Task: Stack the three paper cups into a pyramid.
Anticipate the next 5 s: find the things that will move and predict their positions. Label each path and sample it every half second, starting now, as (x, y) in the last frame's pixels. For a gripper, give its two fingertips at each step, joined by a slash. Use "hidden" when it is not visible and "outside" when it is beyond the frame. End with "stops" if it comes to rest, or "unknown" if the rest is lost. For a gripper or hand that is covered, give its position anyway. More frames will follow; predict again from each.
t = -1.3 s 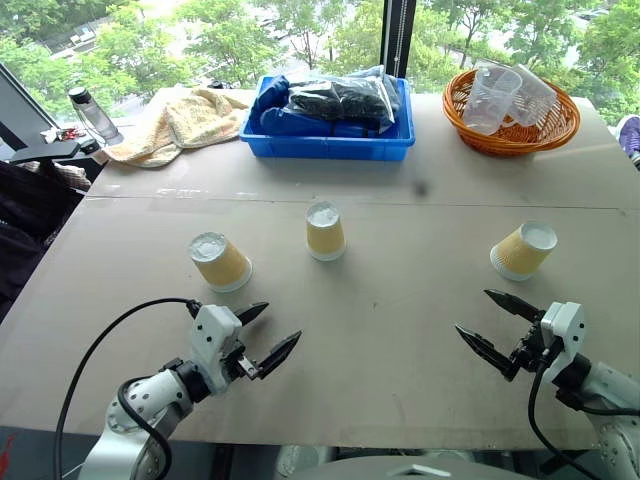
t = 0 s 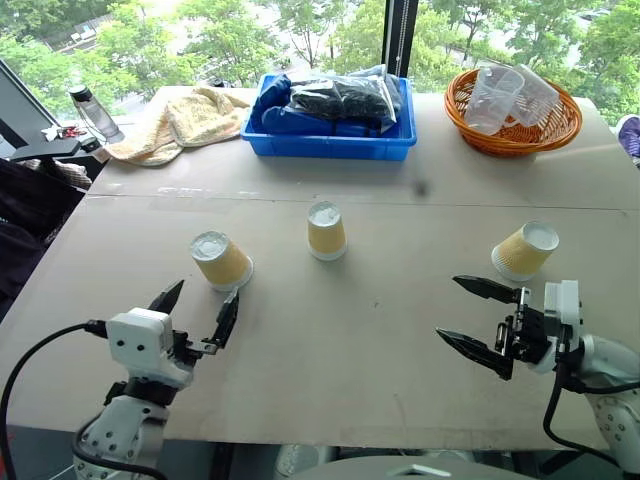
yellow paper cup: (222, 262) (220, 256) (220, 252) (242, 251) (325, 270) (373, 280) stops
yellow paper cup: (326, 231) (326, 231) (326, 231) (326, 231) (326, 231) (326, 231) (326, 231) (326, 231) (326, 231) (326, 231) (312, 269)
left gripper: (184, 279)/(237, 287) (174, 259)/(224, 265) (191, 237)/(240, 247) (221, 230)/(262, 239) (312, 244)/(340, 265) (368, 250)/(390, 289) (360, 238)/(378, 285) (284, 199)/(318, 223) (308, 203)/(337, 228) (316, 208)/(339, 227) (304, 243)/(326, 270)
right gripper: (452, 278)/(435, 329) (436, 271)/(424, 327) (433, 265)/(420, 320) (433, 261)/(419, 316) (447, 263)/(430, 313) (459, 267)/(440, 314) (461, 267)/(442, 315) (457, 265)/(439, 313) (458, 260)/(439, 307) stops

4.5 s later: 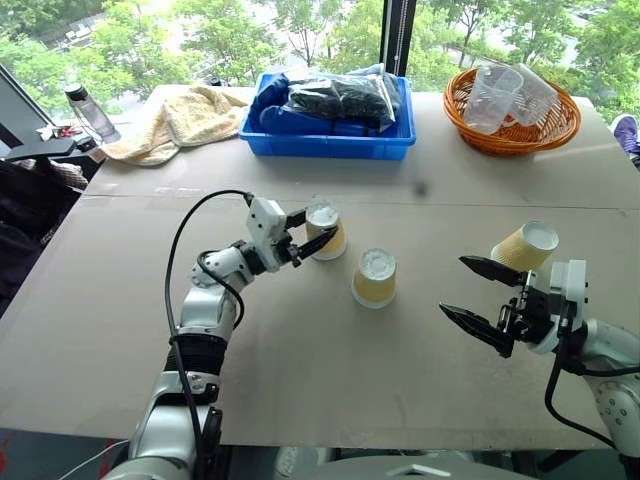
yellow paper cup: (326, 231) (312, 269) (335, 267) (336, 270) (336, 270) (336, 270) (336, 270) (331, 270) stops
yellow paper cup: (524, 251) (524, 251) (524, 251) (524, 251) (524, 251) (524, 250) (525, 247) (506, 239) (420, 230) (360, 236) (346, 244)
left gripper: (316, 208)/(339, 227) (304, 243)/(326, 270) (326, 242)/(349, 268) (330, 246)/(358, 284) (319, 211)/(340, 258) (312, 186)/(327, 241) (319, 196)/(330, 251) (310, 203)/(321, 256) (284, 217)/(296, 269) (272, 228)/(283, 280) (272, 231)/(285, 284)
right gripper: (459, 258)/(439, 304) (457, 257)/(440, 306) (453, 257)/(437, 307) (454, 256)/(437, 306) (517, 233)/(483, 263) (565, 218)/(519, 231) (554, 228)/(509, 239) (529, 218)/(487, 230) (438, 199)/(401, 227) (374, 196)/(345, 238) (365, 198)/(344, 247)

